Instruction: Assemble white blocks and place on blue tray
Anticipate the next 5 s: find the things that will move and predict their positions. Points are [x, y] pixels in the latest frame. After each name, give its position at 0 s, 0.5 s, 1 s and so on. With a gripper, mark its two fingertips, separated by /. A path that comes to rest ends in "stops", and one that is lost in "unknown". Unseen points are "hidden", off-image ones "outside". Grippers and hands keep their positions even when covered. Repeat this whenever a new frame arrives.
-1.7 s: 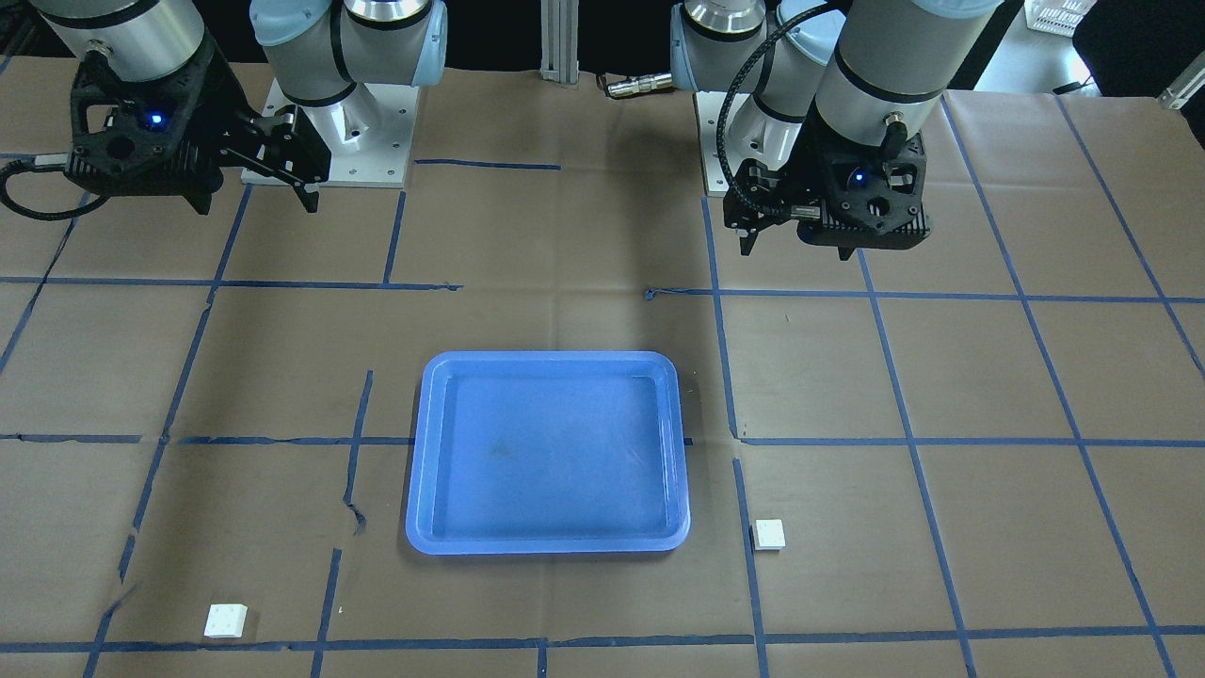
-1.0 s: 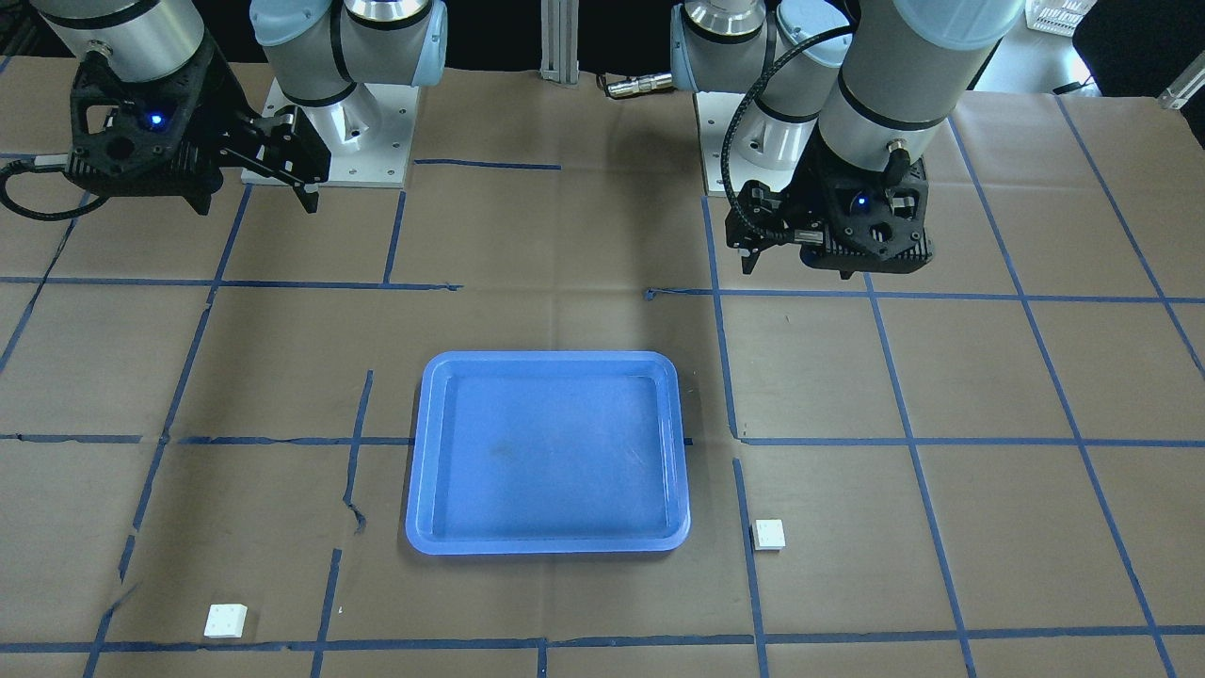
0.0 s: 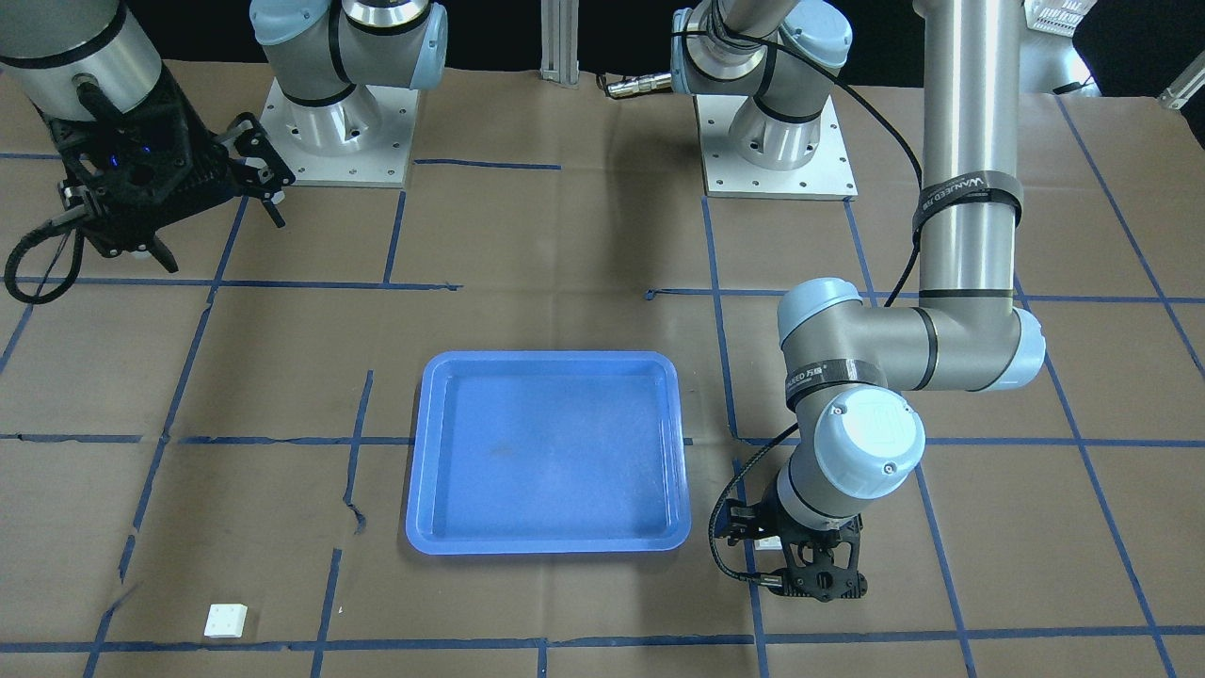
white block: [768, 535] [768, 535] [768, 535] hidden hidden hidden [574, 443] [571, 439] stops
robot's left gripper: [805, 539]/[733, 537] [798, 539]/[729, 538] [785, 539]/[740, 538] [780, 540]/[753, 539] [717, 505]/[689, 498] [603, 450]/[586, 430] [571, 451]/[567, 426] [568, 450]/[567, 426] [565, 452]/[565, 419] [562, 414]/[562, 350] [589, 289]/[585, 219]
robot's right gripper: [273, 227]/[176, 270] [177, 271]/[105, 348] [39, 383]/outside [32, 507]/outside [114, 555]/[88, 662] [156, 579]/[134, 676] [189, 573]/[173, 662] [217, 569]/[205, 651] [221, 570]/[208, 650] [230, 589]/[222, 640] [230, 604]/[224, 635]

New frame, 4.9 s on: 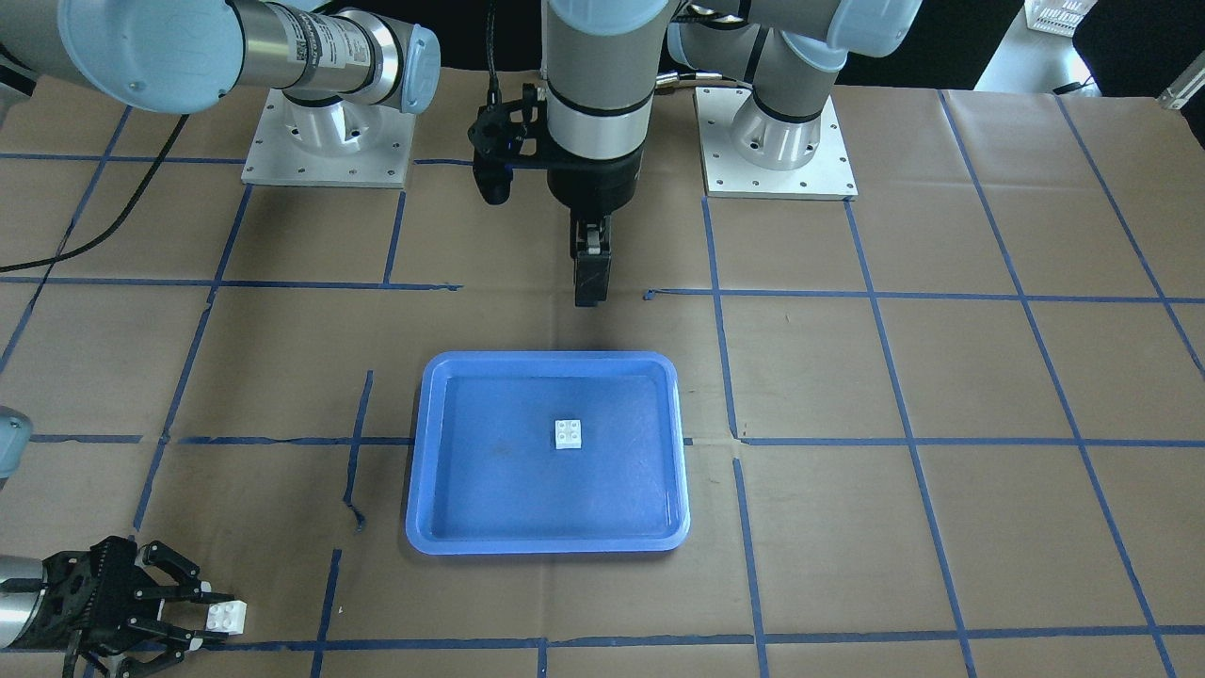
white block: [226, 616] [265, 593] [305, 570] [360, 542] [454, 502] [527, 467] [535, 454] [542, 440] stops
robot's left gripper: [584, 308]/[582, 238] [642, 246]/[605, 180] [794, 255]/[708, 215] [852, 231]/[760, 226] [868, 209]/[774, 210] [876, 227]/[782, 230] stops
robot's right gripper: [230, 603]/[225, 634] [217, 605]/[211, 637] [247, 577]/[239, 613] [377, 528]/[370, 561] [501, 492]/[494, 520] [532, 454]/[526, 478] [534, 434]/[531, 457] [548, 423]/[546, 445] stops

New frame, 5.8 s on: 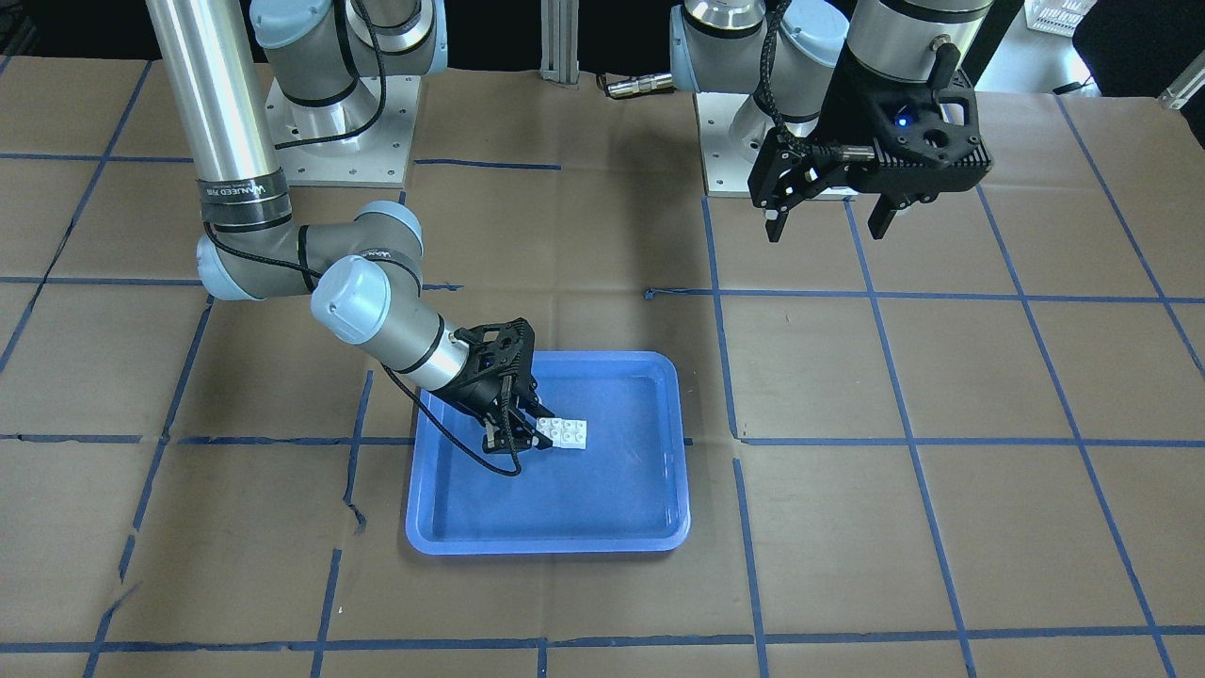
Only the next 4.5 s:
robot's right gripper: [551, 421]/[548, 444] [551, 421]/[549, 443] [551, 421]/[549, 443] [551, 419]/[549, 444] [551, 417]/[549, 445] [543, 407]/[532, 466] [495, 390]/[465, 456] [437, 377]/[368, 426] [368, 350]/[279, 371] [325, 281]/[227, 283]

